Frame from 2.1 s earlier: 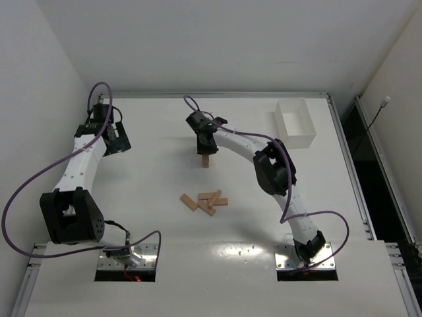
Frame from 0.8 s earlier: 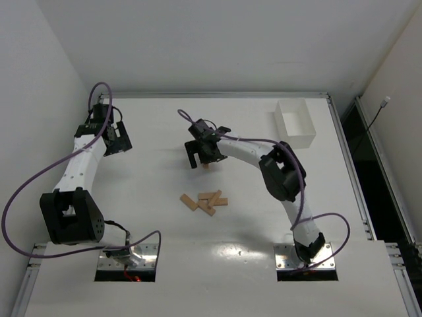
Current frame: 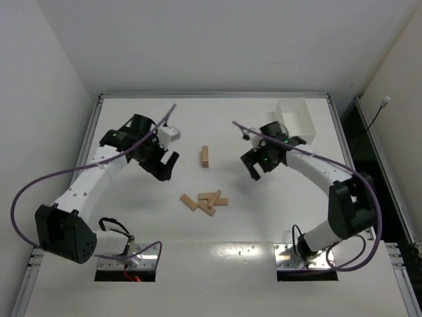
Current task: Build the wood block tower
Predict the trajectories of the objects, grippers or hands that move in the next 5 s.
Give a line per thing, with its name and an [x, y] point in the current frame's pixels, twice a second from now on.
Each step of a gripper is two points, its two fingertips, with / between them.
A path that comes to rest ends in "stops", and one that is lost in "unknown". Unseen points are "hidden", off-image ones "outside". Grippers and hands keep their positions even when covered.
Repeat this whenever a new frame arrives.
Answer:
wood block: [189, 202] [189, 202] [189, 202] [189, 202] hidden hidden [200, 180] [201, 176] [204, 167] [209, 155] [207, 151]
robot's left gripper: [157, 166]/[171, 179] [180, 192]/[178, 209] [194, 187]/[188, 204] [198, 189]/[192, 205] [192, 204]/[187, 216] [193, 205]/[191, 209] [202, 191]/[202, 195] [209, 170]/[212, 171] [206, 161]/[210, 162] [210, 152]/[214, 152] [206, 147]/[210, 147]
robot's right gripper: [251, 177]/[267, 164] [302, 162]/[324, 158] [308, 165]/[330, 164] [310, 165]/[332, 165] [310, 164]/[332, 165] [311, 164]/[333, 166] [309, 163]/[329, 166] [302, 166]/[320, 172] [303, 167]/[320, 173] stops

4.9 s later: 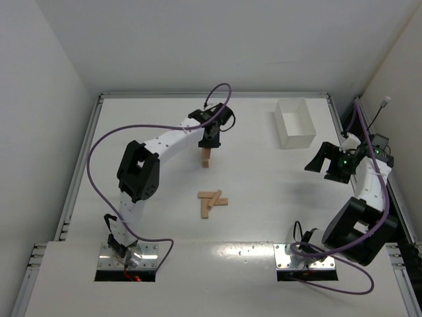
robot's left gripper: [208, 147]/[211, 147] [206, 146]/[209, 146] [204, 148]/[208, 147] [204, 150]/[208, 150] [199, 150]/[213, 150] [201, 152]/[216, 152] [201, 154]/[212, 155] [202, 155]/[211, 155] [204, 157]/[210, 157] [200, 158]/[214, 158] [202, 150]/[217, 150]

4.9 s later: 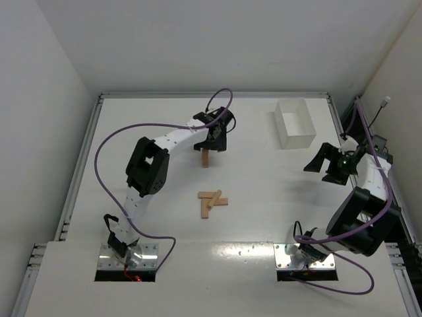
wood block: [214, 199] [214, 199] [214, 199] [214, 199] [214, 199] [214, 199] [214, 199] hidden hidden [220, 188] [225, 177]
robot's left gripper: [203, 151]/[217, 151] [198, 148]/[210, 148] [198, 147]/[209, 147] [200, 143]/[218, 144] [150, 125]/[175, 124] [126, 143]/[149, 141] [113, 145]/[136, 139] [114, 149]/[136, 142] [114, 151]/[135, 144] [118, 154]/[138, 147] [126, 156]/[146, 151]
robot's right gripper: [305, 169]/[320, 178] [305, 169]/[320, 178] [305, 169]/[320, 178] [305, 169]/[320, 177] [274, 172]/[285, 167] [230, 196]/[226, 184] [219, 195]/[215, 188] [217, 204]/[212, 199] [214, 202]/[213, 200] [215, 187]/[215, 186] [221, 176]/[222, 177]

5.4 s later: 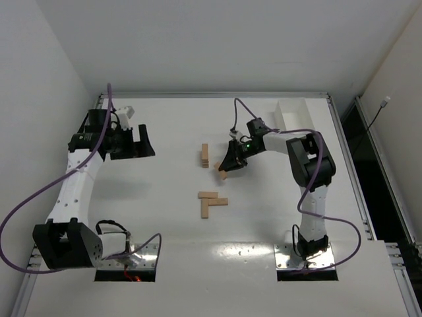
wood block: [220, 171] [207, 139] [189, 138] [183, 131] [177, 132] [176, 133] [175, 134] [175, 135] [173, 139] [173, 143] [186, 141]
robot's left gripper: [136, 156]/[156, 154] [158, 159]/[176, 161] [164, 135]/[180, 136] [167, 139]/[181, 139] [172, 140]/[182, 140] [173, 140]/[181, 140] [175, 140]/[179, 140] [174, 140]/[179, 140] [175, 140]/[178, 140] [169, 150]/[172, 150] [191, 143]/[195, 143]
robot's right gripper: [220, 171]/[221, 171] [206, 137]/[207, 138] [190, 138]/[191, 139] [183, 130]/[184, 131] [174, 132]/[175, 133] [175, 133]/[176, 134] [174, 134]/[175, 134] [175, 135]/[176, 136] [172, 133]/[178, 137] [203, 122]/[216, 123] [273, 128]/[287, 123]

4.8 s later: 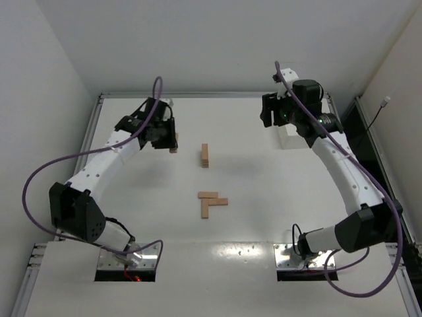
wood block: [174, 143] [201, 140] [207, 145] [206, 148] [204, 146] [202, 146] [204, 148] stops
robot's left gripper: [175, 147]/[178, 147] [208, 143]/[211, 143] [208, 151]/[211, 151] [207, 153]/[210, 153] [203, 151]/[207, 151] [202, 152]/[206, 151] [203, 154]/[206, 153] [203, 154]/[209, 154] [203, 157]/[214, 157] [203, 151]/[214, 151] [201, 149]/[211, 149]
robot's right gripper: [261, 116]/[275, 111] [294, 130]/[309, 126] [300, 134]/[314, 132] [302, 136]/[316, 136] [302, 138]/[315, 139] [301, 139]/[313, 139] [300, 138]/[312, 138] [299, 139]/[311, 139] stops

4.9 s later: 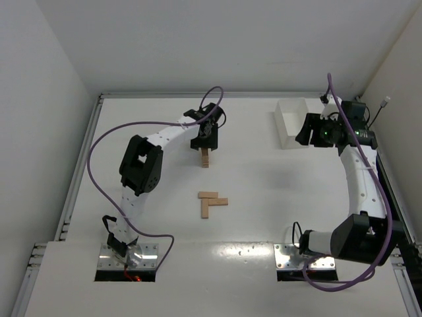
wood block: [218, 201] [218, 201] [218, 201] [218, 201] [218, 201] hidden hidden hidden [218, 201] hidden [206, 145]
robot's left gripper: [201, 150]/[211, 150] [203, 147]/[211, 147] [204, 146]/[211, 146] [200, 146]/[215, 146] [195, 121]/[216, 120] [103, 117]/[125, 106] [97, 136]/[119, 127] [99, 138]/[121, 129] [98, 139]/[120, 129] [97, 140]/[119, 130] [88, 139]/[111, 127]
robot's right gripper: [297, 138]/[308, 139] [296, 139]/[307, 139] [296, 139]/[307, 140] [295, 139]/[306, 140] [276, 150]/[288, 146] [224, 210]/[221, 197] [219, 214]/[218, 205] [220, 206]/[220, 198] [219, 204]/[219, 196] [222, 209]/[222, 205] [210, 169]/[212, 166]

